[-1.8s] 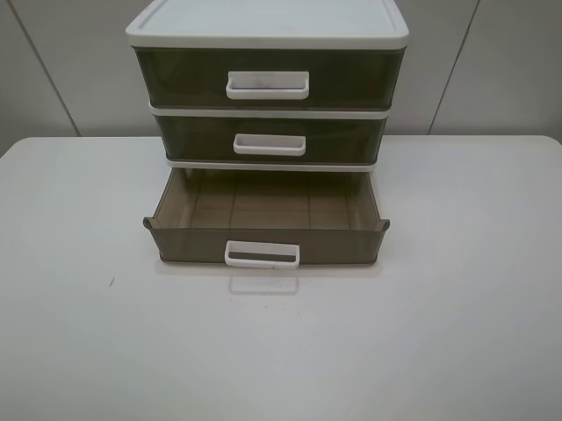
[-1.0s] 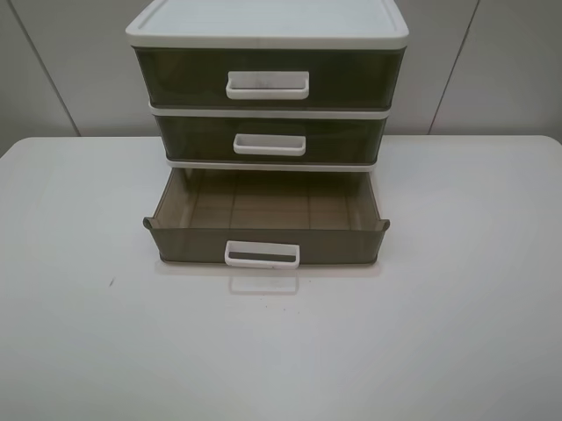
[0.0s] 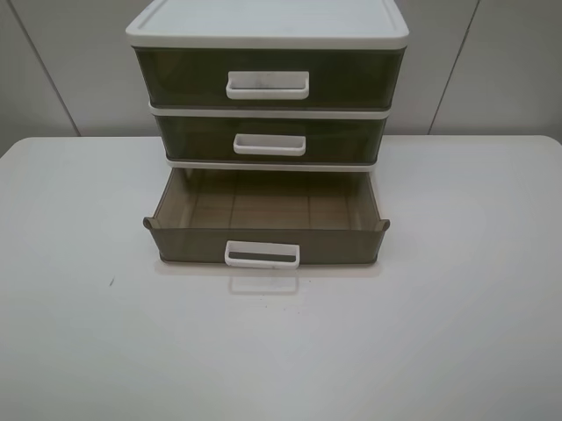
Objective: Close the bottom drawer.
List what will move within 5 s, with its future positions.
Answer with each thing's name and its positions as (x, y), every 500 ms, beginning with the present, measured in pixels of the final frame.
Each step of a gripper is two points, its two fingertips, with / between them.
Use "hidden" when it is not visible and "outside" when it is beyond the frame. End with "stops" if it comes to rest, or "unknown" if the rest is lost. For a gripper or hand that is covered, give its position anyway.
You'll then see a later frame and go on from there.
translucent drawer with white handle: (267, 216) (267, 216) (267, 216) (267, 216) (267, 216) (267, 216) (267, 216) (267, 214) (270, 208) (271, 202) (271, 198)
black robot gripper: outside (516, 119)/(523, 98) (364, 184)/(384, 152) (273, 237)/(295, 206) (249, 248)/(267, 223) (244, 245)/(260, 229) (238, 251)/(246, 239) (233, 256)/(234, 247) (237, 249)/(236, 239) (238, 243)/(236, 233) (235, 238)/(234, 228)

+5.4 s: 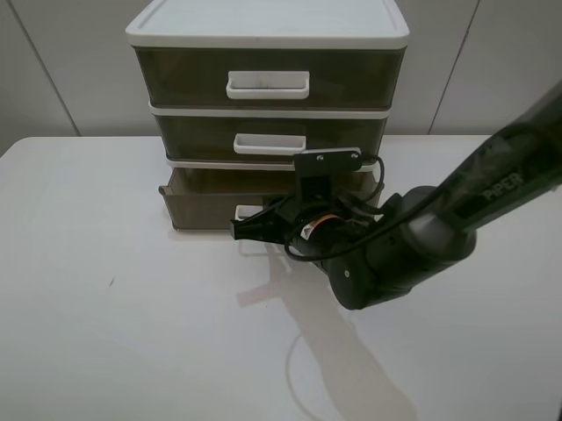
translucent drawer with white handle: (271, 194) (272, 190) (271, 186) stops
black robot gripper: (234, 234)/(232, 224) (231, 228)/(229, 218) (224, 224)/(223, 213) (240, 227)/(243, 209) (259, 232)/(266, 205) (313, 211)/(325, 184) (427, 146)/(449, 132) outside outside outside outside

